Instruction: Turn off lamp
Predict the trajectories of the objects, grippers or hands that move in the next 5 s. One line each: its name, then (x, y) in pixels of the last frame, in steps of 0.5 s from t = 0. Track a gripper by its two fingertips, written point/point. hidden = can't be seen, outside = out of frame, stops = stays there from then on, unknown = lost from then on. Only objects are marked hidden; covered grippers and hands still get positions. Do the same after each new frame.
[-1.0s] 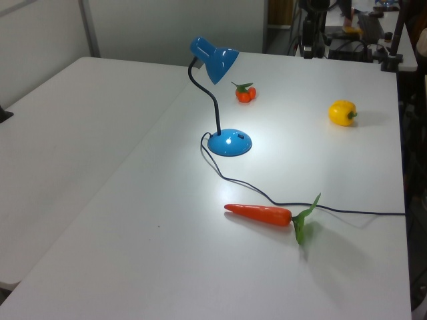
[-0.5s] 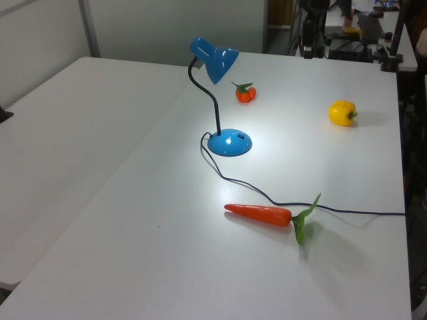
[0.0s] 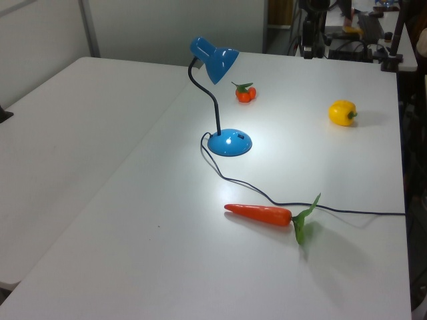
robot gripper: (308, 58)/(308, 55) (309, 56)/(309, 54) (307, 57)/(307, 55) (292, 70)/(292, 67) (277, 90)/(277, 87) (262, 110)/(262, 107) (253, 122)/(253, 120) (247, 129)/(248, 127) (246, 135)/(246, 132) (244, 137)/(244, 134) (247, 139)/(248, 136)

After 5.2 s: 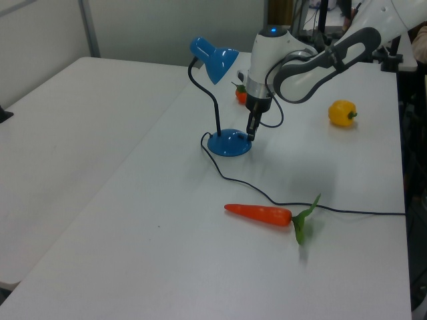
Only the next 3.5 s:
robot gripper: (250, 140)/(251, 137) (269, 131)/(269, 128) (291, 91)/(291, 88) (308, 63)/(308, 60) (313, 59)/(313, 56) stops

